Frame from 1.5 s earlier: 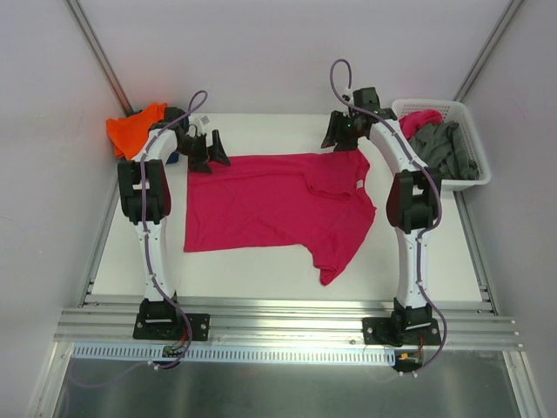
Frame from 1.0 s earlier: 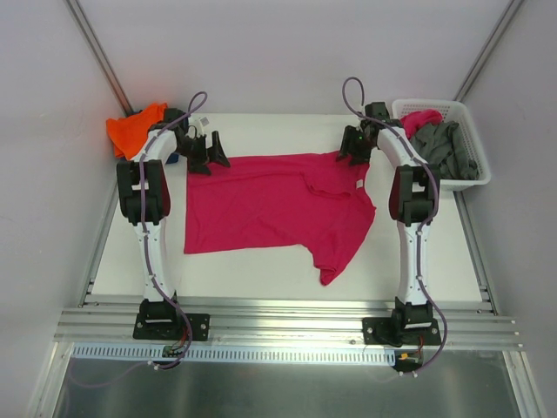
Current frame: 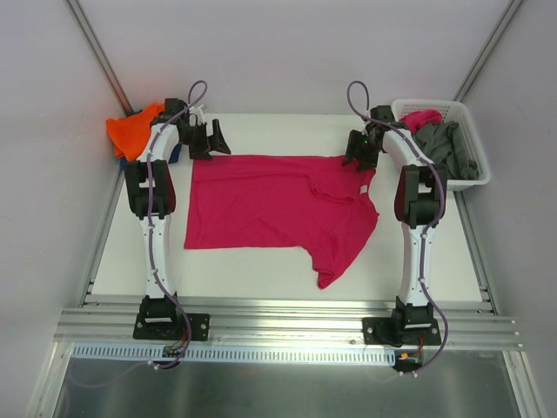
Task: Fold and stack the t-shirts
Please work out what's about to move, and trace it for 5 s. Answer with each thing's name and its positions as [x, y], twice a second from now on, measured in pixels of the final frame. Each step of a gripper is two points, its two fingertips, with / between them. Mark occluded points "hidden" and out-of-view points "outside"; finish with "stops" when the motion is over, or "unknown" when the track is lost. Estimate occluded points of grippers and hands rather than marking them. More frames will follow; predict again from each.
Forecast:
robot's left gripper: [212, 158]/[230, 152] [212, 156]/[230, 150] [213, 154]/[231, 147] [212, 140]/[234, 136] [215, 171]/[239, 168] [218, 166]/[241, 163] [220, 161]/[243, 159] [222, 162]/[245, 160] [222, 166]/[246, 163] [223, 155]/[246, 152] [222, 149]/[245, 147]
robot's right gripper: [344, 166]/[358, 169] [346, 166]/[361, 169] [346, 158]/[361, 162] [337, 152]/[352, 155] [340, 166]/[357, 171] [344, 167]/[361, 171] [344, 159]/[362, 163] [341, 159]/[358, 164] [330, 164]/[347, 170] [346, 156]/[364, 161] [347, 147]/[366, 151]

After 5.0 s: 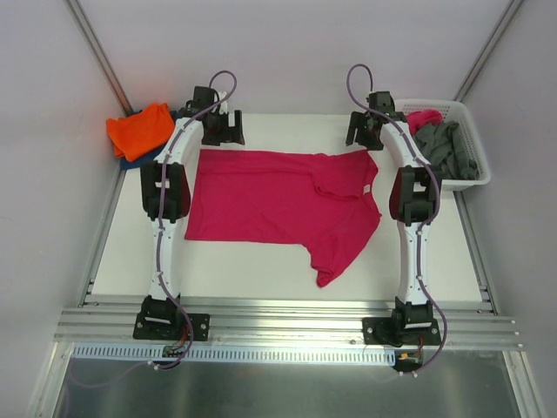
robot's left gripper: [220, 144]/[244, 143] [199, 138]/[228, 139] [200, 204]/[226, 202] [195, 205]/[222, 200] [187, 213]/[213, 206] [181, 223]/[207, 213] [176, 228]/[201, 217] [178, 238]/[201, 226] [187, 235]/[198, 228] [194, 231]/[194, 230] [192, 225]/[192, 225]
robot's right gripper: [348, 145]/[367, 149] [351, 162]/[373, 166] [348, 251]/[354, 253] [338, 262]/[349, 264] [340, 275]/[351, 278] [336, 271]/[346, 273] [339, 268]/[340, 268] [342, 263]/[342, 263] [345, 262]/[345, 262] [347, 260]/[347, 260] [355, 248]/[355, 248]

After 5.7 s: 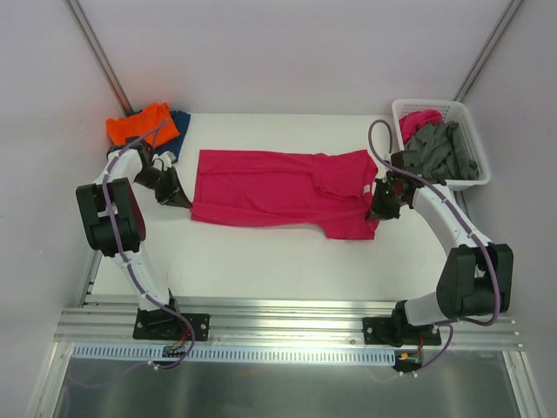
robot's left gripper: [191, 206]/[191, 206] [191, 198]/[192, 197] [198, 197]/[198, 196] [199, 209]/[199, 209] stops
robot's right gripper: [367, 218]/[367, 218] [365, 214]/[365, 214] [364, 203]/[364, 203] [365, 223]/[365, 223] [357, 238]/[373, 242] [337, 252]/[346, 252] [329, 243]/[337, 243] [324, 243]/[331, 243] [328, 251]/[334, 252] [326, 245]/[331, 245] [330, 242]/[330, 242]

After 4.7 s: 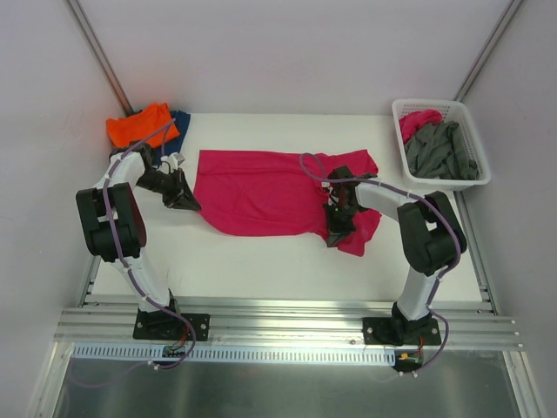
robot's left gripper: [200, 208]/[201, 208] [201, 208]/[201, 208] [199, 200]/[200, 200] [199, 187]/[199, 187] [199, 191]/[200, 191] [200, 189]/[200, 189] [207, 182]/[207, 182] [208, 190]/[208, 190] [209, 188]/[210, 187] [210, 187]/[210, 187] [209, 192]/[212, 190]
robot's right gripper: [329, 245]/[329, 245] [329, 234]/[329, 234] [335, 230]/[335, 230] [336, 210]/[336, 210] [342, 210]/[342, 210] [348, 200]/[348, 200] [339, 187]/[339, 187] [333, 193]/[352, 191] [345, 210]/[358, 210] [344, 211]/[350, 210] [348, 208]/[348, 208]

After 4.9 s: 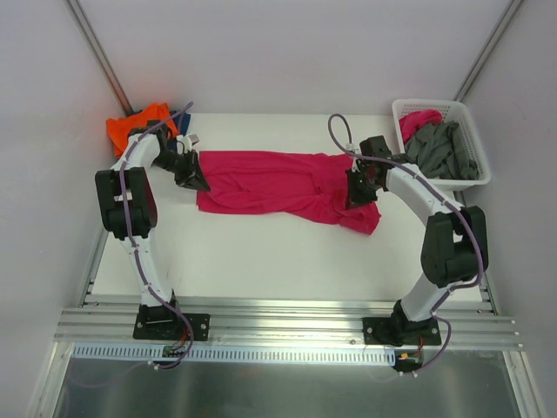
robot's left gripper: [210, 190]/[211, 190] [206, 207]/[215, 202] [200, 203]/[206, 200] [201, 203]/[206, 199] [202, 202]/[206, 199] [203, 202]/[205, 200] [204, 200]/[204, 200] [199, 185]/[200, 184] [197, 189]/[197, 188] [195, 196]/[196, 196] [187, 200]/[188, 200]
robot's right gripper: [347, 208]/[347, 208] [351, 211]/[351, 211] [351, 211]/[351, 211] [350, 211]/[350, 211] [350, 211]/[350, 211] [350, 211]/[350, 211] [350, 211]/[350, 211] [358, 208]/[358, 208] [375, 208]/[375, 208] [384, 216]/[384, 216] [389, 213]/[389, 213]

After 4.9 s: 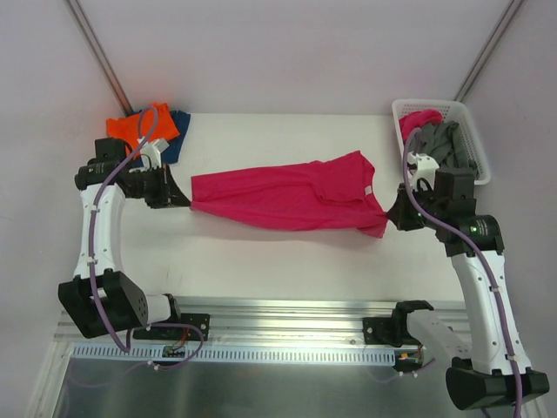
magenta t-shirt: [298, 195] [295, 192] [293, 191] [295, 196] [297, 202] [298, 205] [298, 205] [298, 205] [298, 205] [298, 205] [302, 208]
robot's left gripper: [190, 203]/[190, 203] [180, 183]/[180, 183] [180, 174]/[180, 174] [181, 174]/[181, 174] [182, 176]/[182, 176] [185, 182]/[185, 182] stops
robot's right gripper: [388, 214]/[388, 214] [391, 202]/[391, 202] [378, 183]/[378, 183] [351, 243]/[358, 244] [354, 242]/[367, 245] [357, 227]/[367, 232] [360, 247]/[370, 251] [360, 244]/[369, 248] [358, 244]/[364, 247] [363, 243]/[363, 243] [376, 240]/[376, 240]

